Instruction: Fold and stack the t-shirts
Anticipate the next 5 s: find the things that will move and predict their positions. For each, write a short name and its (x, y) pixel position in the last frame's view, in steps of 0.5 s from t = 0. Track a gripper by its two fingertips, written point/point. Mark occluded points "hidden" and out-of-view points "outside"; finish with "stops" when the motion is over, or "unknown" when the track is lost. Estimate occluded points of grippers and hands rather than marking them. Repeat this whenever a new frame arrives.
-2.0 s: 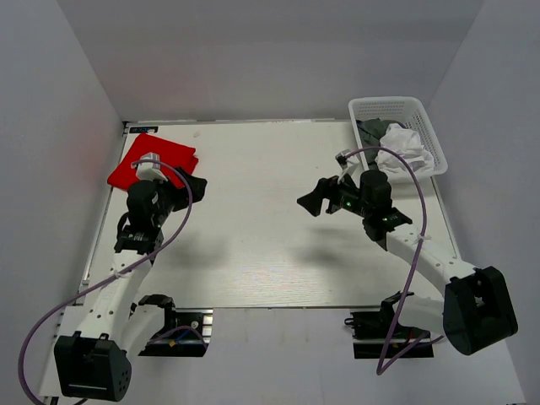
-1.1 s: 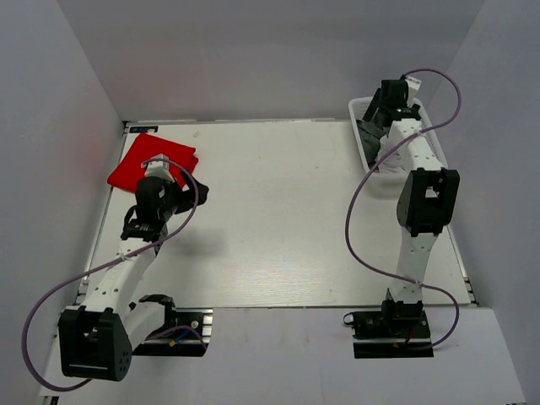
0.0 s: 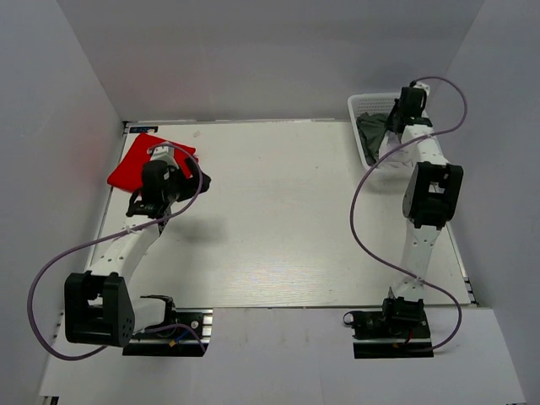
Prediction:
dark green t-shirt: (378, 137) (392, 108) (392, 103) (363, 97) (304, 163) (278, 230) (278, 230) (278, 230) (278, 228) (281, 222) (281, 222)
white t-shirt: (402, 147) (406, 125) (405, 117) (388, 100) (346, 148) (314, 207) (312, 206) (312, 204) (318, 187) (362, 114) (398, 112)
robot's left gripper: (186, 186)/(209, 178) (182, 178)/(206, 172) (184, 182)/(207, 175) (183, 181)/(207, 175) (183, 183)/(206, 177) (184, 189)/(207, 181) (185, 194)/(208, 187) (186, 196)/(208, 189) (184, 194)/(207, 187) (182, 196)/(205, 188) (181, 203)/(204, 194)
robot's right gripper: (392, 124)/(394, 125) (422, 68)/(425, 69) (421, 61)/(423, 61) (391, 47)/(394, 46) (333, 101)/(335, 99) (281, 190)/(299, 184) (299, 182)/(322, 177) (301, 206)/(321, 204) (322, 178)/(322, 178) (379, 87)/(380, 87) (420, 88)/(421, 89)

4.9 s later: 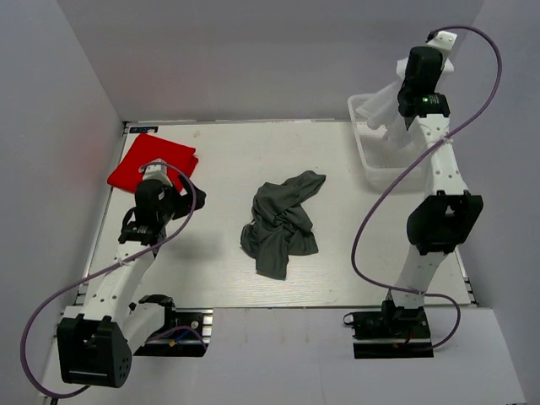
dark green t-shirt: (281, 222) (281, 222) (281, 222) (282, 220) (285, 200) (287, 164) (286, 192) (281, 231) (278, 244) (278, 241) (277, 235)
white t-shirt: (398, 108) (398, 143) (399, 142) (399, 142) (399, 142) (399, 142) hidden (399, 142) stops
robot's left gripper: (181, 202)/(204, 193) (219, 218)/(239, 212) (252, 260)/(273, 261) (262, 258)/(265, 258) (250, 215)/(250, 215) (207, 139)/(207, 139) (193, 140)/(193, 140) (207, 162)/(215, 161) (194, 173)/(221, 164) (211, 221)/(237, 216) (214, 202)/(238, 197)
robot's right gripper: (420, 83)/(421, 83) (370, 119)/(395, 125) (295, 173)/(315, 172) (288, 194)/(294, 194) (314, 158)/(314, 158) (372, 83)/(372, 83) (410, 98)/(410, 98) (322, 169)/(326, 168) (305, 177)/(329, 177) (311, 207)/(334, 209) (306, 205)/(328, 209)

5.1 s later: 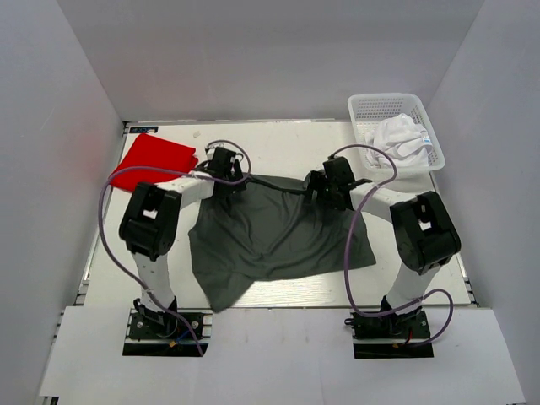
dark green t-shirt: (277, 234) (270, 213) (268, 208) (268, 208) (268, 208) (268, 208) (269, 204) (270, 195) (276, 182) (272, 203) (272, 231)
robot's left gripper: (215, 194)/(238, 188) (211, 163)/(234, 159) (190, 231)/(214, 217) (192, 274)/(203, 264) (197, 268)/(197, 268) (200, 256)/(200, 256) (200, 254)/(200, 254) (201, 213)/(201, 213) (183, 159)/(183, 159) (117, 134)/(117, 134) (154, 93)/(154, 93)
robot's right gripper: (306, 200)/(328, 205) (302, 173)/(324, 177) (304, 175)/(326, 177) (305, 186)/(327, 190) (314, 192)/(337, 198) (335, 242)/(360, 249) (344, 248)/(353, 250) (348, 215)/(348, 215) (379, 157)/(379, 157) (443, 133)/(443, 133) (420, 122)/(420, 122)

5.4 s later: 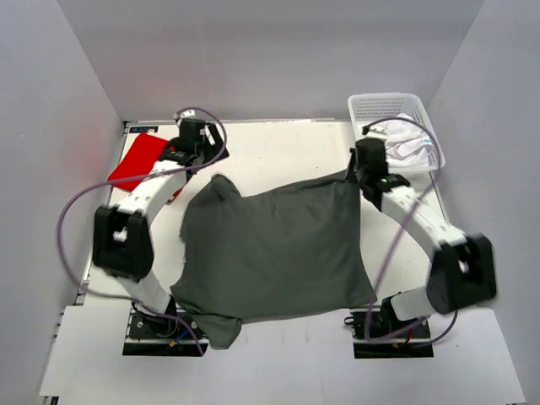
dark green t-shirt: (273, 253) (273, 253) (273, 253) (272, 252) (270, 248) (270, 246) (270, 246) (271, 239) (271, 227) (271, 215) (271, 208)
robot's left gripper: (199, 161)/(223, 151) (199, 164)/(224, 155) (210, 182)/(233, 175) (215, 189)/(237, 182) (232, 175)/(252, 167) (229, 160)/(250, 155) (204, 187)/(228, 181) (211, 192)/(234, 186) (213, 160)/(235, 154) (207, 177)/(231, 171) (222, 263)/(242, 255)
robot's right gripper: (353, 169)/(353, 169) (320, 166)/(344, 168) (311, 192)/(333, 194) (309, 200)/(330, 204) (309, 199)/(330, 203) (312, 198)/(333, 202) (321, 194)/(345, 198) (321, 192)/(345, 196) (312, 163)/(334, 165) (301, 161)/(325, 162) (294, 197)/(316, 199)

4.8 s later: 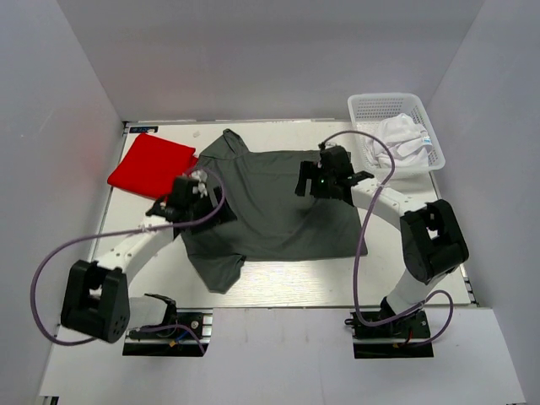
robot's left gripper: (214, 226)/(236, 218) (222, 281)/(244, 273) (227, 284)/(231, 283) (228, 254)/(228, 254) (203, 262)/(228, 259) (202, 257)/(231, 252) (210, 236)/(236, 229) (207, 238)/(233, 230) stops
robot's right gripper: (296, 191)/(319, 193) (291, 201)/(312, 204) (289, 203)/(310, 206) (290, 204)/(311, 207) (291, 205)/(312, 207) (295, 213)/(318, 211) (260, 271)/(276, 255) (248, 274)/(258, 262) (243, 277)/(250, 267) (245, 271)/(245, 271) (264, 289)/(264, 289)

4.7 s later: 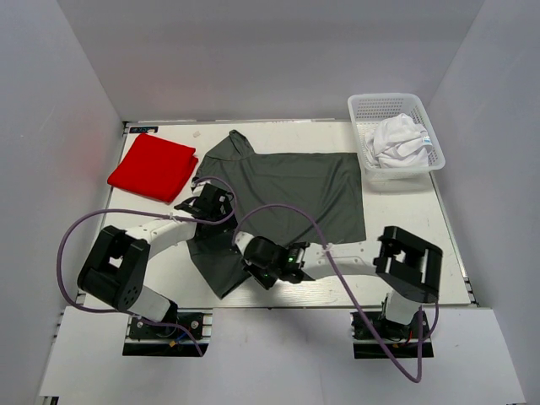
dark green t-shirt: (275, 210) (275, 210) (275, 210) (276, 211) (276, 214) (276, 214) (274, 214) (274, 200) stops
robot's left gripper: (208, 235)/(233, 227) (208, 234)/(233, 225) (210, 232)/(234, 224) (210, 232)/(234, 224) (213, 237)/(238, 230) (215, 225)/(240, 218) (223, 202)/(247, 197) (224, 184)/(248, 180) (210, 207)/(236, 200) (211, 271)/(233, 260) (223, 272)/(223, 272)
robot's right gripper: (257, 279)/(257, 279) (259, 289)/(263, 283) (247, 267)/(252, 262) (258, 280)/(258, 280) (262, 286)/(274, 272) (291, 231)/(315, 227) (309, 204)/(334, 205) (307, 187)/(330, 187) (313, 183)/(338, 188) (331, 192)/(354, 202) (349, 215)/(372, 228)

